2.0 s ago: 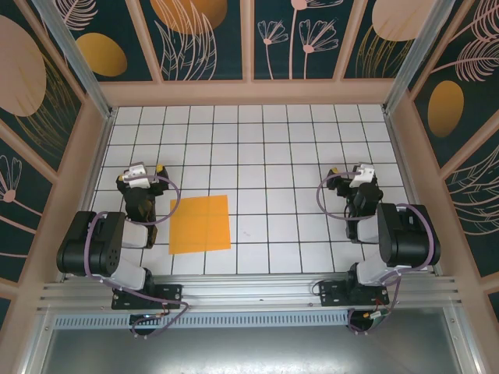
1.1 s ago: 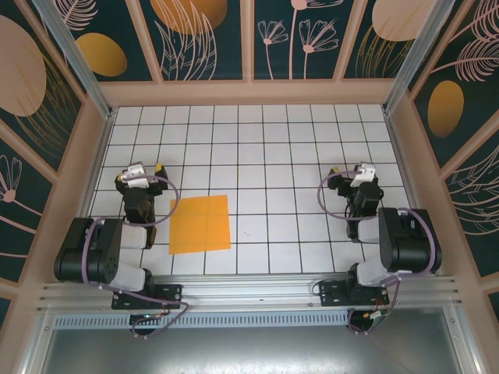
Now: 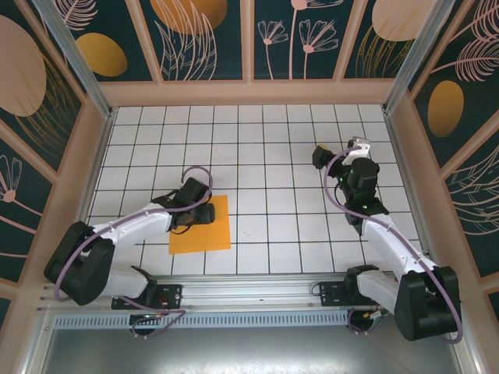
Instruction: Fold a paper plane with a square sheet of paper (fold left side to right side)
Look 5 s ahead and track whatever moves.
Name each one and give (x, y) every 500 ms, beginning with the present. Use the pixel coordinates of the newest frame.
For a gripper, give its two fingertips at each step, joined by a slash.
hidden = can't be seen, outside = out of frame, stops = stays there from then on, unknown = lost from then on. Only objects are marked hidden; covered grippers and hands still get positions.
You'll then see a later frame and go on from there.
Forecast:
orange square paper: (200, 224) (203, 217) (235, 183) (238, 181) (238, 181) (239, 181) (241, 181) (243, 178) (248, 163) (251, 153) (252, 162)
robot's left gripper: (194, 214)/(209, 213) (200, 209)/(214, 210) (231, 177)/(244, 179) (222, 169)/(237, 168) (217, 190)/(226, 188) (219, 190)/(226, 189) (221, 190)/(227, 188) (204, 166)/(217, 162) (210, 140)/(221, 144) (228, 145)/(230, 150) (232, 156)/(232, 156)
robot's right gripper: (321, 146)/(346, 151) (321, 146)/(347, 151) (320, 146)/(345, 152) (284, 143)/(309, 147) (252, 156)/(275, 157) (244, 165)/(267, 164) (239, 172)/(256, 170) (250, 168)/(256, 168) (255, 150)/(258, 147) (252, 147)/(253, 143) (270, 135)/(287, 132)

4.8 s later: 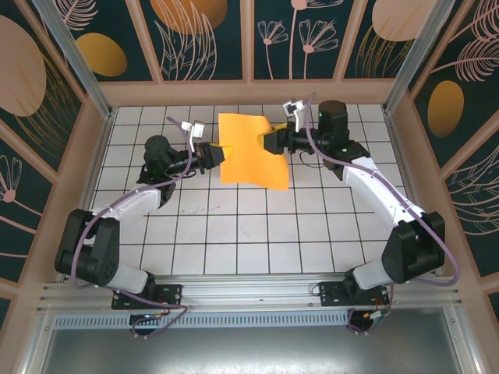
orange square paper: (251, 151) (253, 178) (250, 184) (251, 188) (259, 187) stops
robot's left gripper: (231, 149)/(231, 149) (233, 178)/(233, 178) (230, 185)/(230, 184) (233, 181)/(240, 178) (250, 177)/(255, 174) (250, 177)/(253, 176) (244, 177)/(250, 174) (242, 181)/(252, 178) (245, 184)/(253, 183) stops
robot's right gripper: (259, 138)/(267, 132) (281, 150)/(295, 151) (266, 177)/(271, 178) (265, 178)/(270, 179) (265, 171)/(274, 173) (255, 168)/(263, 172) (261, 175)/(261, 176) (270, 180)/(270, 180) (270, 176)/(277, 178) (287, 163)/(301, 168) (283, 163)/(299, 170)

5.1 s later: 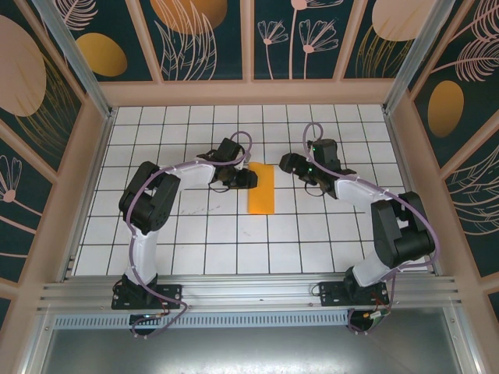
robot's left gripper: (245, 184)/(255, 184) (245, 184)/(255, 184) (245, 184)/(255, 184) (245, 184)/(255, 184) (244, 183)/(256, 184) (255, 172)/(259, 172) (257, 185)/(260, 185) (251, 191)/(253, 191) (243, 186)/(244, 186) (257, 188)/(259, 188) (257, 189)/(258, 189)
robot's right gripper: (283, 162)/(299, 170) (281, 162)/(296, 169) (279, 169)/(289, 174) (266, 179)/(272, 181) stops

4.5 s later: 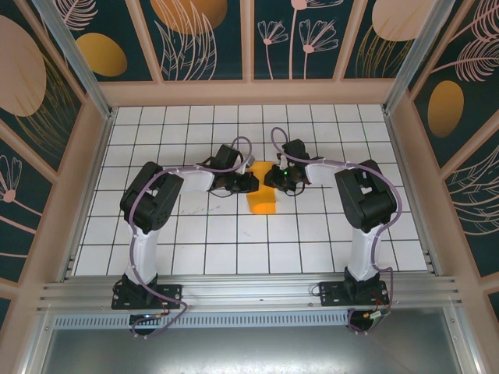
robot's left gripper: (257, 188)/(259, 187) (256, 189)/(258, 189) (257, 189)/(258, 189) (257, 186)/(260, 186) (257, 194)/(260, 194) (253, 203)/(255, 203) (251, 216)/(253, 216) (256, 179)/(258, 179) (254, 186)/(256, 185) stops
robot's right gripper: (266, 184)/(270, 186) (266, 182)/(270, 183) (257, 170)/(261, 171) (258, 172)/(262, 173) (258, 172)/(262, 173) (258, 172)/(262, 173) (258, 172)/(262, 173) (258, 172)/(262, 174) (257, 172)/(262, 173) (262, 164)/(269, 166) (263, 202)/(266, 203)

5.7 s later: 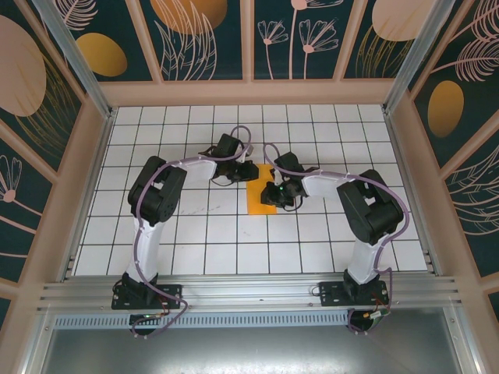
robot's left gripper: (255, 176)/(258, 176) (256, 172)/(258, 172) (253, 156)/(256, 156) (238, 152)/(241, 151) (252, 179)/(256, 178) (255, 181)/(257, 180) (255, 181)/(257, 180) (247, 176)/(255, 175) (251, 190)/(263, 198) (265, 199)/(281, 214) (265, 202)/(269, 205)
robot's right gripper: (263, 202)/(267, 203) (263, 202)/(267, 203) (264, 201)/(267, 202) (266, 196)/(275, 198) (275, 167)/(287, 173) (275, 176)/(288, 183) (269, 186)/(279, 192) (266, 185)/(274, 191) (262, 174)/(269, 179) stops

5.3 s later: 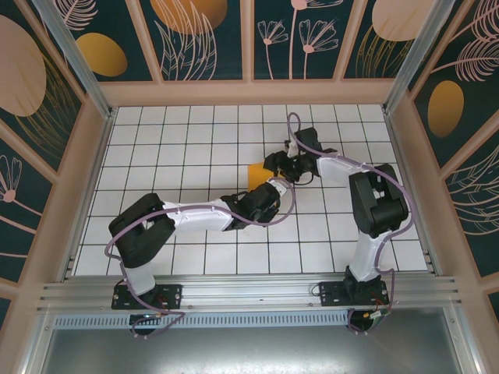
robot's left gripper: (267, 203)/(268, 204) (262, 191)/(262, 191) (255, 194)/(256, 195) (251, 194)/(252, 195) (250, 193)/(251, 193) (250, 192)/(250, 192) (250, 194)/(250, 194) (250, 194)/(251, 194) (250, 194)/(251, 194) (250, 194)/(251, 194) (249, 187)/(252, 188)
robot's right gripper: (264, 168)/(274, 175) (285, 172)/(290, 174) (272, 204)/(272, 204) (272, 207)/(272, 207) (272, 207)/(272, 207) (272, 207)/(272, 207) (271, 205)/(272, 205) (263, 186)/(263, 186) (259, 191)/(259, 191) (262, 193)/(262, 194) (262, 194)/(262, 194)

